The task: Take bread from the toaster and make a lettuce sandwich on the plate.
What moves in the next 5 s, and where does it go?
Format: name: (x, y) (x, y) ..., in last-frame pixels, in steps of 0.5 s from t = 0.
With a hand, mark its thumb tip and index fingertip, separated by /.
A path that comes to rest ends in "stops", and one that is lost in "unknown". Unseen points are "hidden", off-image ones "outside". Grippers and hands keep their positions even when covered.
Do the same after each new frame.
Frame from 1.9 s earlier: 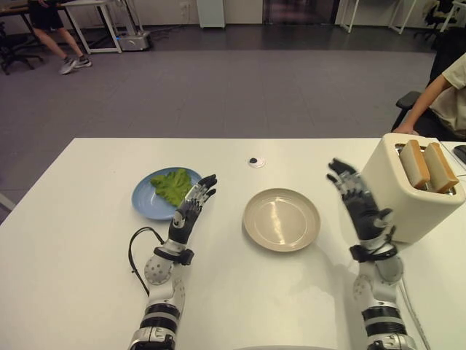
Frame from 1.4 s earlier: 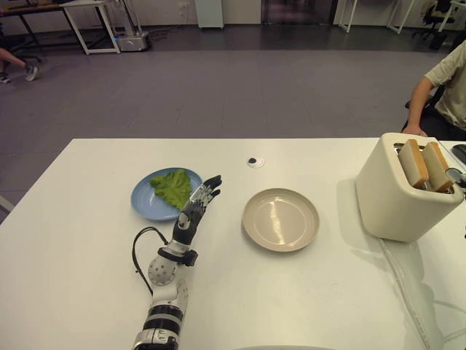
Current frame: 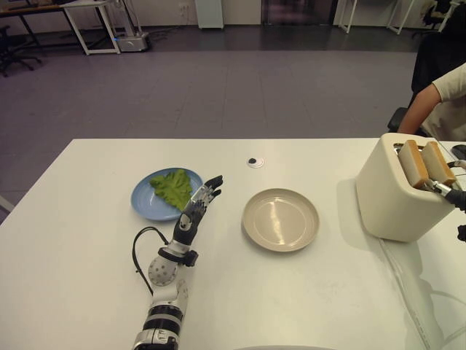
slice of bread: (436, 171) (436, 171) (436, 171) (436, 171) (437, 169) (435, 128) (332, 152) (272, 201) (280, 221) stops
left robot hand: (184, 217)/(221, 176) (185, 220)/(221, 177) (185, 222)/(221, 177) (186, 225)/(221, 178) (186, 225)/(222, 178) (185, 227)/(221, 179) (184, 223)/(219, 176) (169, 208)/(198, 168) (150, 191)/(171, 161) (155, 193)/(167, 170) (160, 195)/(164, 179)
right robot hand: (427, 183)/(449, 165) (432, 181)/(450, 163) (437, 179)/(451, 161) (442, 177)/(453, 160) (435, 180)/(450, 166) (449, 125)/(456, 117) (346, 152)/(345, 141) (274, 219)/(264, 189) (274, 252)/(259, 203) (274, 250)/(260, 203) (274, 248)/(261, 202)

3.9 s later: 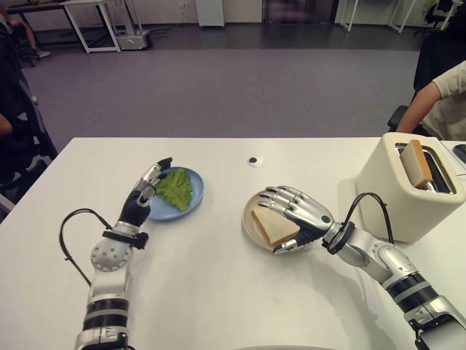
green lettuce leaf: (173, 187) (174, 187) (175, 187) (175, 187) (174, 187) (173, 186) (169, 185) (204, 183) (267, 201) (282, 216) (282, 218)
left robot hand: (149, 191)/(171, 159) (154, 193)/(168, 168) (159, 195)/(165, 177) (165, 197)/(165, 183) (182, 204)/(170, 177) (180, 207)/(174, 186) (174, 203)/(176, 188) (202, 195)/(207, 179) (260, 214)/(271, 195) (283, 236)/(293, 212) (278, 248)/(288, 205)
right robot hand: (275, 252)/(258, 203) (274, 250)/(260, 203) (274, 248)/(261, 202) (274, 248)/(261, 203) (274, 248)/(262, 204) (274, 248)/(262, 205) (274, 249)/(262, 205) (291, 226)/(287, 182) (317, 201)/(323, 156) (313, 204)/(317, 161) (325, 202)/(331, 162)

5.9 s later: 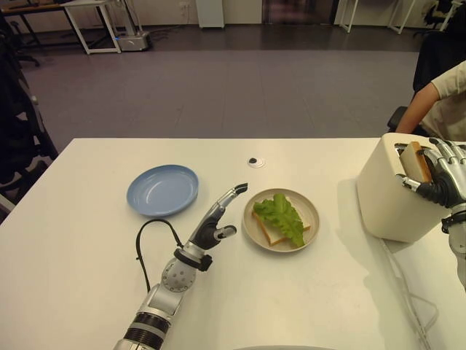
slice of bread: (280, 221) (280, 221) (280, 221) (280, 221) (280, 221) (280, 221) (280, 221) (280, 223) (281, 225) (277, 214) (266, 187)
slice of bread: (414, 167) (414, 166) (415, 166) (406, 168) (356, 181) (307, 194) (268, 206) (270, 212) (272, 213) (270, 202) (261, 176)
green lettuce leaf: (281, 217) (281, 217) (281, 217) (281, 217) (281, 218) (281, 218) (281, 219) (279, 224) (281, 225) (278, 216) (267, 190)
beige plate: (281, 219) (281, 219) (281, 219) (281, 219) (281, 219) (281, 219) (281, 219) (280, 222) (280, 223) (277, 213) (267, 187)
left robot hand: (235, 230)/(247, 186) (236, 232)/(248, 187) (238, 234)/(248, 189) (239, 235)/(249, 190) (238, 235)/(248, 191) (237, 234)/(247, 191) (237, 234)/(246, 192) (239, 237)/(248, 195) (233, 252)/(238, 222) (232, 251)/(234, 233) (241, 220)/(244, 211)
right robot hand: (399, 177)/(419, 152) (406, 178)/(423, 156) (413, 179)/(427, 160) (408, 182)/(420, 166) (361, 195)/(367, 178) (313, 207)/(313, 191) (275, 223)/(270, 203) (276, 249)/(268, 213) (307, 257)/(299, 228) (318, 249)/(313, 230) (291, 221)/(290, 211)

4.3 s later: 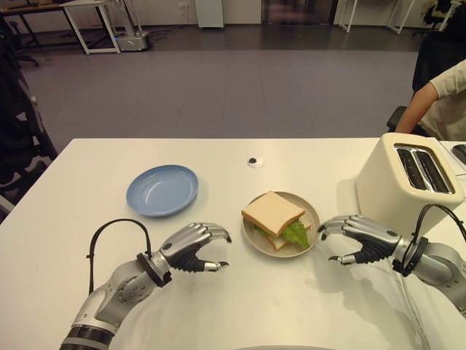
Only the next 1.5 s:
slice of bread: (282, 225) (270, 198) (266, 187) (267, 186)
slice of bread: (273, 213) (264, 187) (261, 176) (261, 175)
green lettuce leaf: (282, 226) (271, 200) (267, 189) (267, 188)
beige plate: (281, 224) (271, 198) (267, 187) (267, 186)
left robot hand: (228, 264)/(230, 241) (237, 233)/(240, 220) (234, 237)/(236, 206) (203, 236)/(228, 193)
right robot hand: (329, 260)/(323, 238) (302, 232)/(299, 219) (304, 226)/(297, 195) (345, 227)/(318, 180)

